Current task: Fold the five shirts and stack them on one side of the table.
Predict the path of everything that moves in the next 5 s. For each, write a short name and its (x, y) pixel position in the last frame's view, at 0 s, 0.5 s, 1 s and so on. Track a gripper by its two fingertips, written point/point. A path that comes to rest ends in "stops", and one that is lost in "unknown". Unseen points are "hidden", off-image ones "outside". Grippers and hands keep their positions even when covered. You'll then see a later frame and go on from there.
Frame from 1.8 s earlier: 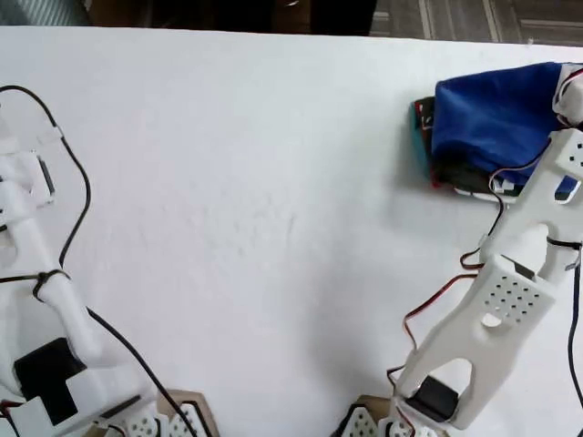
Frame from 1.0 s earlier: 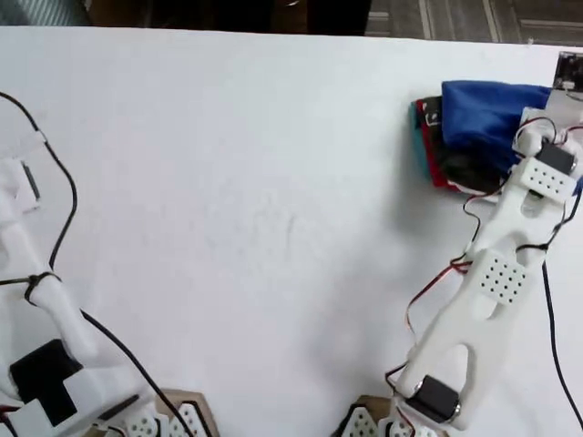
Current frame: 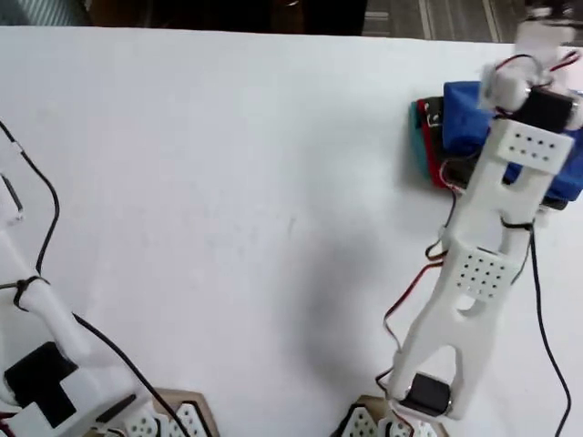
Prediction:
folded blue shirt: (516, 139) (514, 140) (507, 145) stops
right gripper: (507, 113)/(523, 117) (461, 135)/(477, 139) (454, 146)/(468, 148) (472, 135)/(486, 137) (481, 146)/(496, 148) (490, 134)/(505, 136) (534, 133)/(549, 137) (544, 139)/(558, 143) (531, 105)/(545, 109) (459, 82)/(474, 84) (426, 104)/(438, 106)

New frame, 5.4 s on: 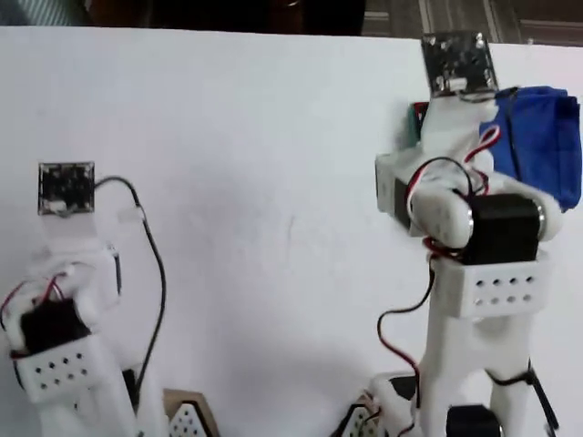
left gripper: (95, 266)/(86, 268) (107, 281)/(98, 281) (122, 297)/(113, 297) (128, 305)/(119, 305) (138, 308)/(129, 308) (151, 310)/(142, 310) stops
right gripper: (401, 164)/(412, 164) (384, 196)/(393, 196) (369, 226)/(377, 228) (366, 263)/(375, 264) (366, 294)/(375, 294) (366, 303)/(375, 303) stops

